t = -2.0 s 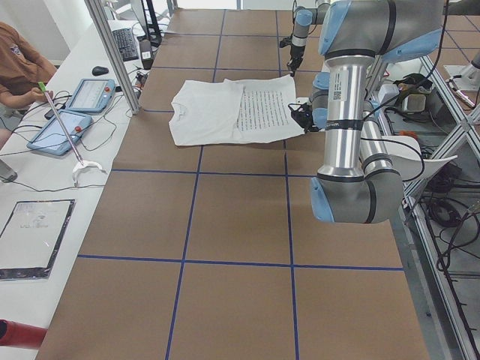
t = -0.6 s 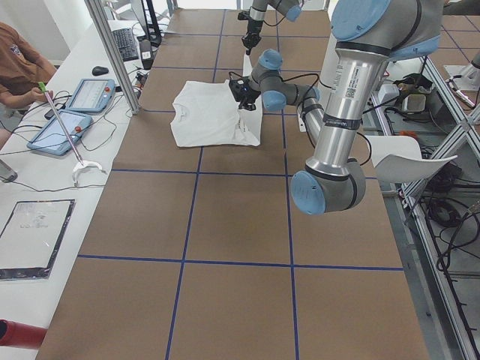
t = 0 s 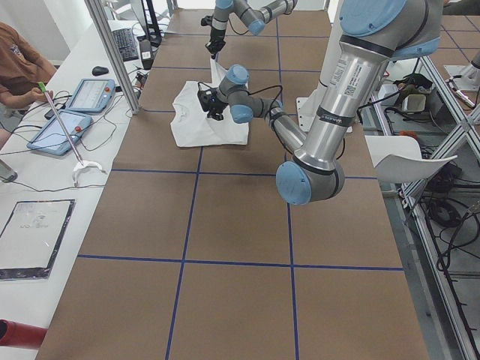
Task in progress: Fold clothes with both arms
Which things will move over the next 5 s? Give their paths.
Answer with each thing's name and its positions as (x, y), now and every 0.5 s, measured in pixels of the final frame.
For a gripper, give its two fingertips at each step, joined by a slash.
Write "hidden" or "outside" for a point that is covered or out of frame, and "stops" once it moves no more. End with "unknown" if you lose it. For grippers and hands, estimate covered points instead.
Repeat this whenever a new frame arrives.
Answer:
white T-shirt: (209, 112) (208, 111) (207, 111) (207, 112) (206, 112) (206, 112) (206, 112) (206, 112) (206, 112) (208, 111) (221, 103)
robot's left gripper: (208, 117)/(208, 117) (191, 130)/(191, 130) (185, 139)/(185, 139) (184, 141)/(184, 140) (185, 145)/(184, 139) (186, 146)/(184, 138) (186, 147)/(184, 139) (187, 146)/(185, 139) (192, 142)/(189, 133) (204, 139)/(201, 131) (229, 135)/(226, 127)
robot's right gripper: (213, 59)/(213, 59) (196, 70)/(196, 70) (192, 75)/(192, 75) (191, 77)/(191, 77) (188, 78)/(194, 75) (205, 76)/(216, 73) (227, 77)/(238, 74) (230, 81)/(240, 78) (233, 81)/(237, 80) (236, 78)/(236, 78) (260, 69)/(260, 69)

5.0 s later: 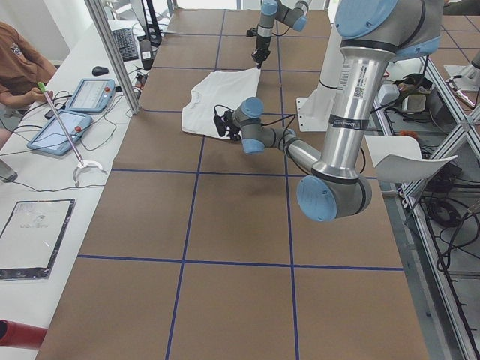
white T-shirt: (221, 103) (244, 97) (252, 95) (258, 95) (264, 94) (264, 94) (263, 94) (260, 93) (246, 95) (236, 100) (226, 105)
robot's left gripper: (228, 135)/(225, 127) (248, 129)/(244, 120) (263, 126)/(259, 117) (273, 126)/(267, 117) (272, 126)/(267, 119) (269, 128)/(265, 122) (264, 125)/(264, 124) (254, 120)/(254, 120) (222, 119)/(222, 118) (188, 127)/(188, 126) (176, 127)/(176, 126)
robot's right gripper: (259, 69)/(259, 69) (290, 71)/(290, 70) (306, 72)/(307, 71) (312, 72)/(312, 71) (312, 72)/(313, 71) (313, 72)/(313, 71) (311, 72)/(312, 71) (301, 72)/(310, 65) (285, 69)/(297, 63) (266, 70)/(278, 64) (255, 69)/(267, 63)

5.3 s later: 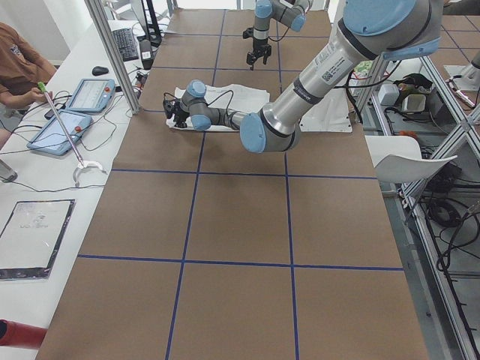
robot's left gripper: (176, 125)/(175, 123) (183, 123)/(181, 116) (195, 118)/(192, 111) (197, 118)/(195, 109) (197, 118)/(194, 109) (197, 116)/(195, 108) (197, 116)/(195, 108) (198, 116)/(195, 108) (198, 115)/(195, 107) (225, 115)/(221, 107) (258, 124)/(253, 116)
robot's right gripper: (252, 70)/(264, 64) (250, 74)/(261, 69) (253, 82)/(265, 78) (257, 89)/(270, 86) (256, 91)/(269, 88) (255, 92)/(268, 90) (255, 94)/(267, 92) (259, 94)/(263, 93) (261, 92)/(262, 92) (262, 89)/(263, 89) (263, 89)/(264, 88)

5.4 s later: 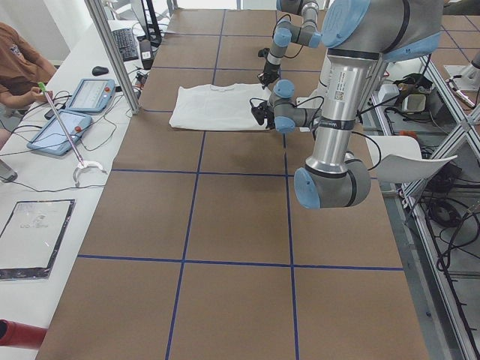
white T-shirt: (221, 108) (222, 108) (224, 108) (226, 108) (229, 108) (233, 108) (237, 109) (231, 109) (226, 110) stops
robot's left gripper: (267, 127)/(261, 119) (270, 129)/(265, 121) (270, 128)/(267, 124) (273, 123)/(272, 123) (287, 113)/(287, 112) (283, 93)/(283, 93) (248, 99)/(248, 98) (227, 107)/(227, 106) (211, 117)/(211, 116) (193, 131)/(190, 120) (191, 135)/(187, 118)
robot's right gripper: (263, 89)/(264, 89) (263, 89)/(264, 89) (263, 89)/(264, 89) (266, 88)/(267, 87) (281, 79)/(282, 79) (276, 68)/(277, 68) (252, 71)/(253, 71) (232, 76)/(233, 76) (215, 85)/(216, 85) (193, 76)/(201, 72) (193, 64)/(203, 58)

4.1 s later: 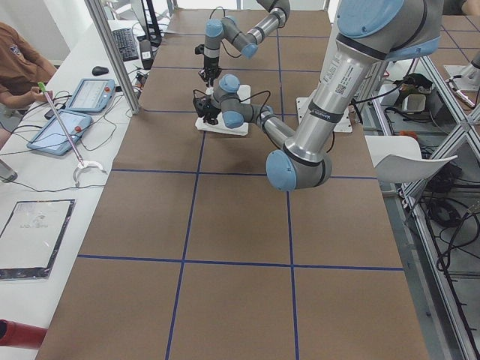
robot's left gripper: (205, 121)/(205, 120) (193, 132)/(188, 118) (191, 138)/(189, 121) (188, 162)/(193, 144) (177, 207)/(190, 187) (174, 260)/(190, 237) (192, 270)/(205, 245) (190, 247)/(204, 223) (196, 238)/(209, 214) (198, 241)/(211, 216) (197, 226)/(211, 203)
robot's right gripper: (209, 86)/(211, 86) (191, 72)/(201, 67) (195, 59)/(205, 54) (206, 38)/(212, 32) (221, 17)/(224, 11) (232, 12)/(234, 6) stops

